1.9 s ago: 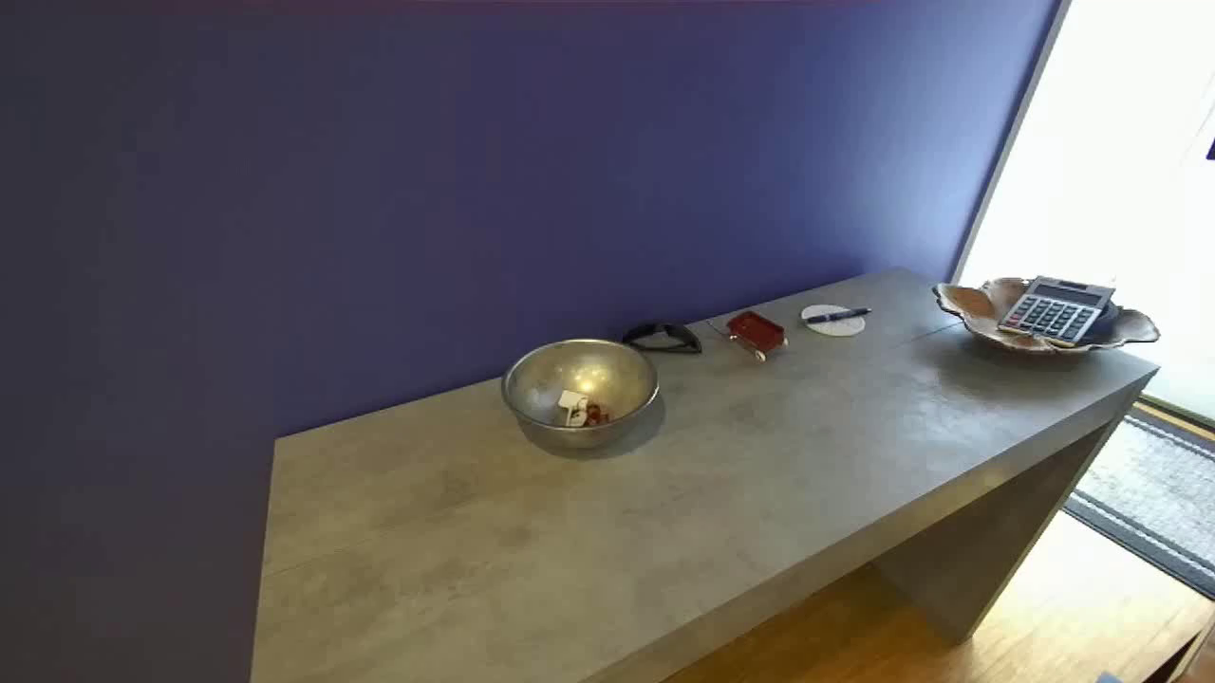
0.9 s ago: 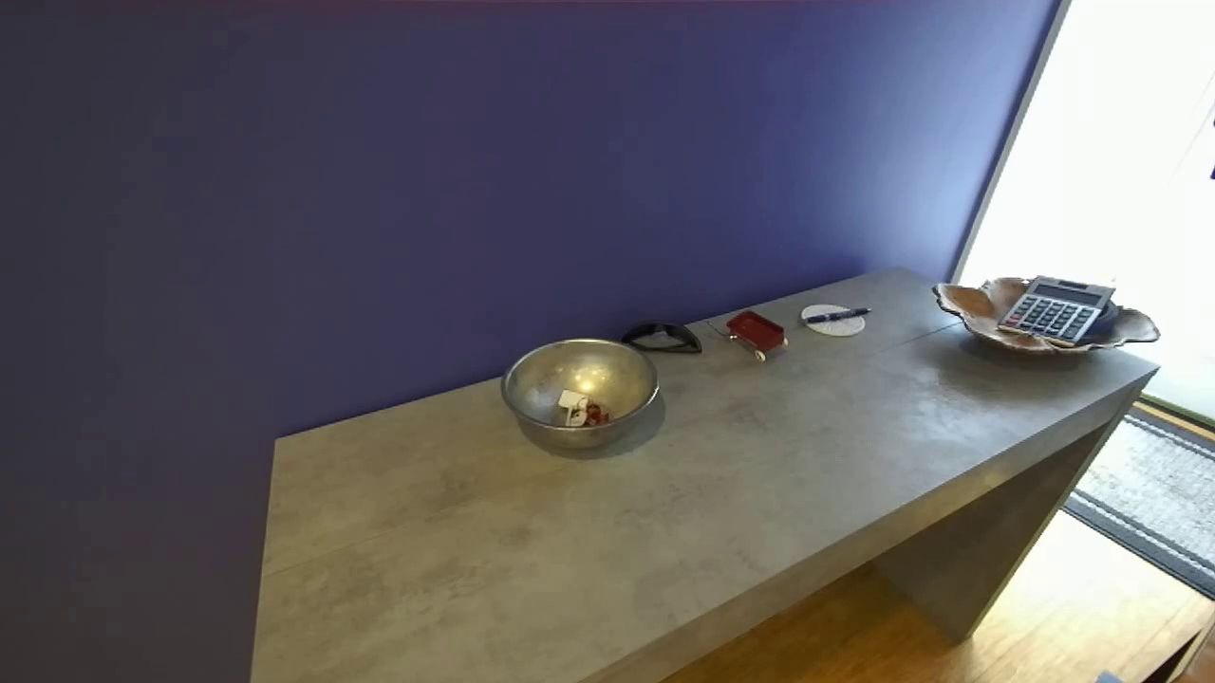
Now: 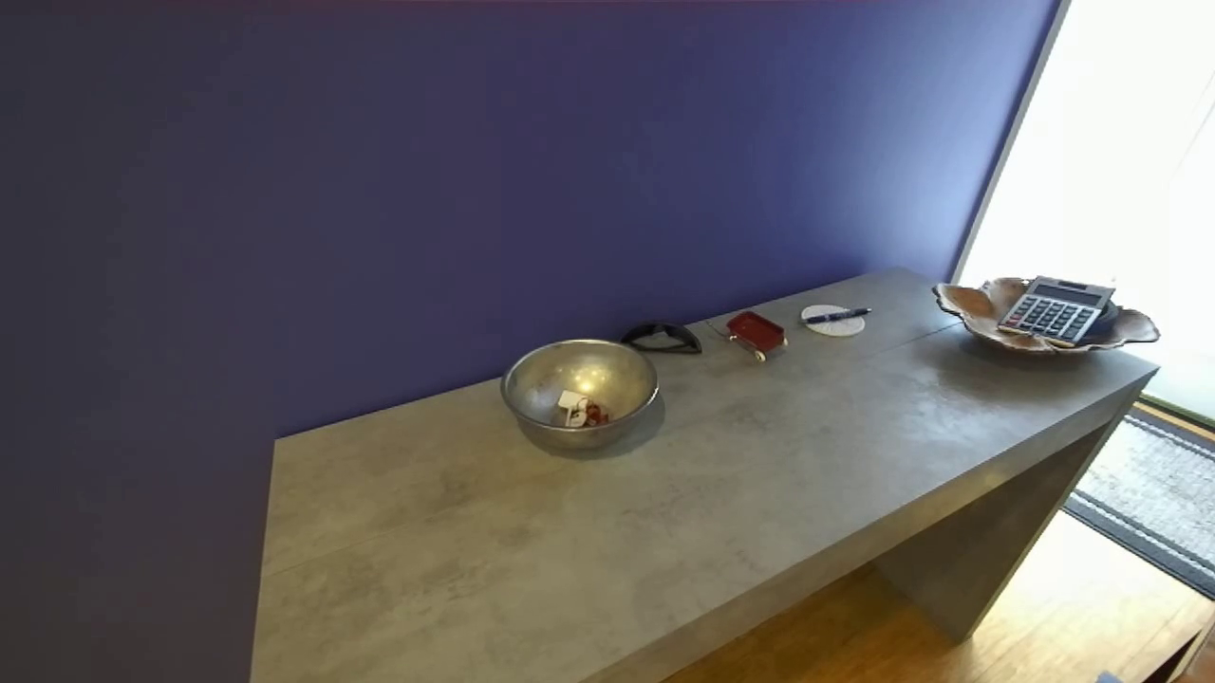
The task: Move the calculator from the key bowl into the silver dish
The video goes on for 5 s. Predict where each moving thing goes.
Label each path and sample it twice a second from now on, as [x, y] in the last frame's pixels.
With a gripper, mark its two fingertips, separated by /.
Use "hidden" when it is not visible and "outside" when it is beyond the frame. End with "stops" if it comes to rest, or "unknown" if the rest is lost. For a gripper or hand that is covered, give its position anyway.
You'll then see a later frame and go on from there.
gripper: outside outside/[1192, 242] [1165, 248]/[1143, 223] [1166, 257]/[1141, 231] [1162, 292]/[1134, 262] [1140, 297]/[1123, 265] [1111, 297]/[1101, 271] [1112, 296]/[1100, 266] [1101, 297]/[1091, 270] [1094, 298]/[1085, 273] [1090, 294]/[1087, 282]

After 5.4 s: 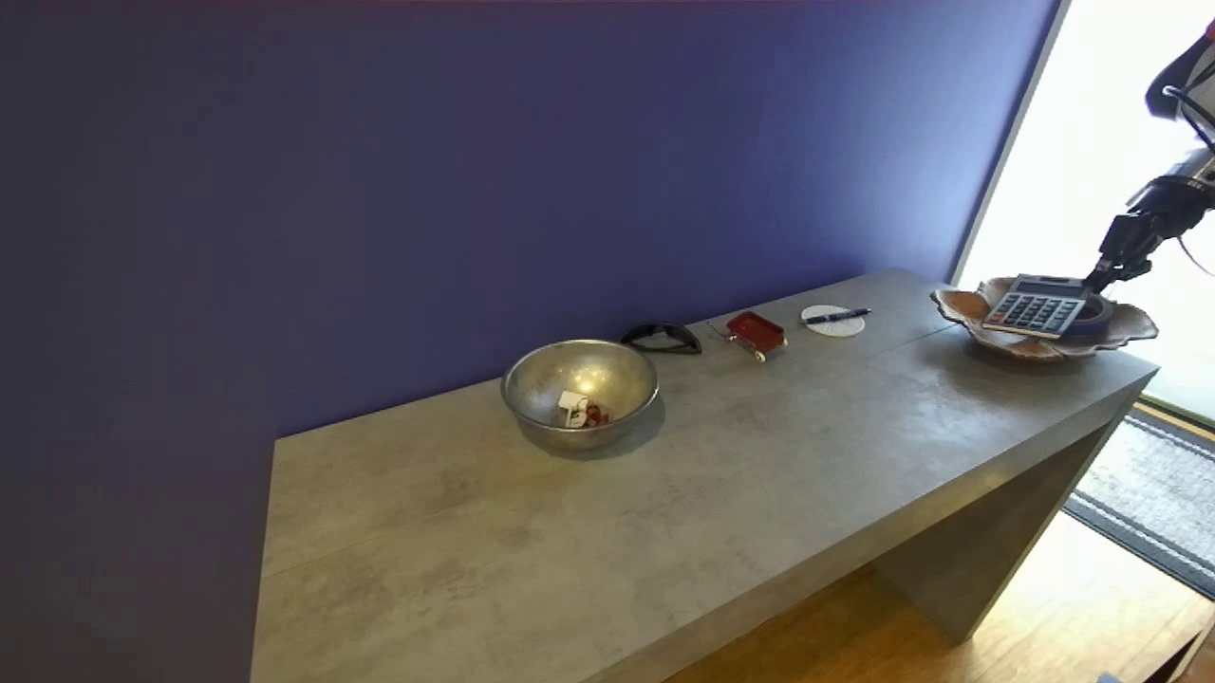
silver calculator: [1037, 305] [1062, 256] [1060, 206] [1053, 213] [999, 294] [942, 339] [840, 317] [751, 302] [705, 324] [654, 341] [624, 349]
gripper: [1092, 291]/[1090, 286] [1129, 239]/[1128, 234] [1122, 186]/[1123, 180] [1118, 195]/[1119, 189] [1057, 267]/[1060, 263] [972, 311]/[976, 306] [902, 292]/[902, 286] [827, 286]/[825, 280] [777, 270]/[775, 264] [717, 337]/[712, 332] [676, 320]/[671, 315]

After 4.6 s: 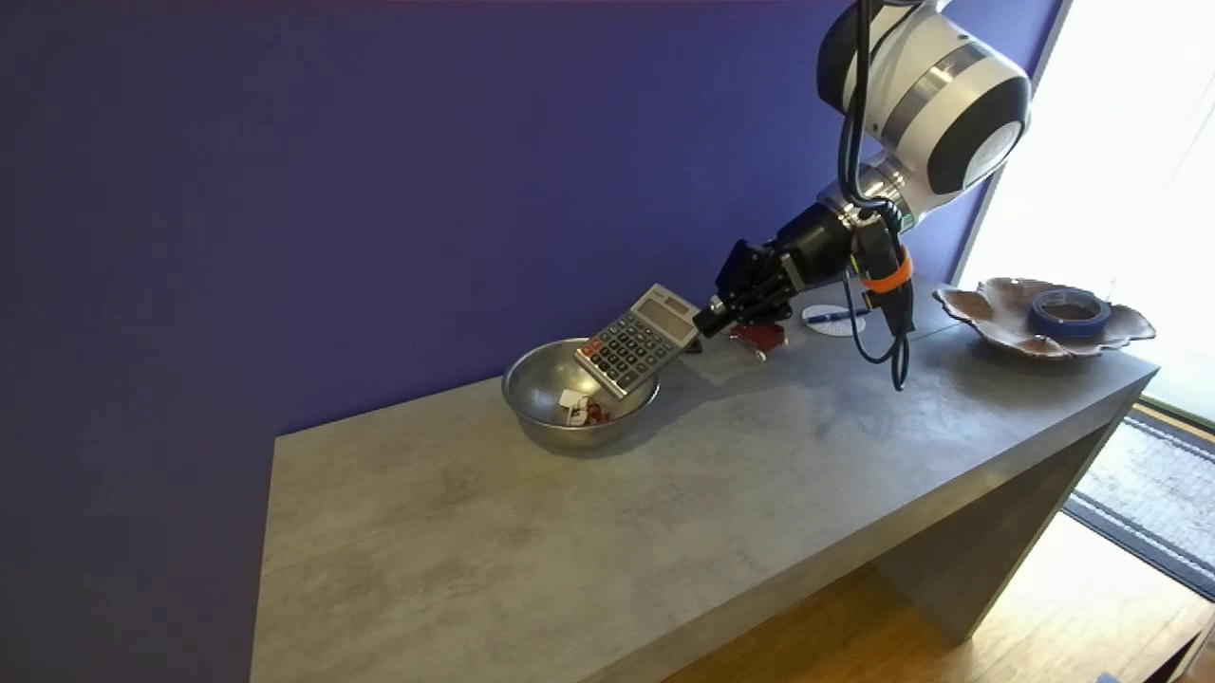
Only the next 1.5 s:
silver calculator: [640, 341] [620, 351] [600, 367] [589, 383]
gripper: [703, 333]/[698, 328] [673, 327]/[668, 323] [656, 363]/[650, 360] [643, 369]/[628, 359]

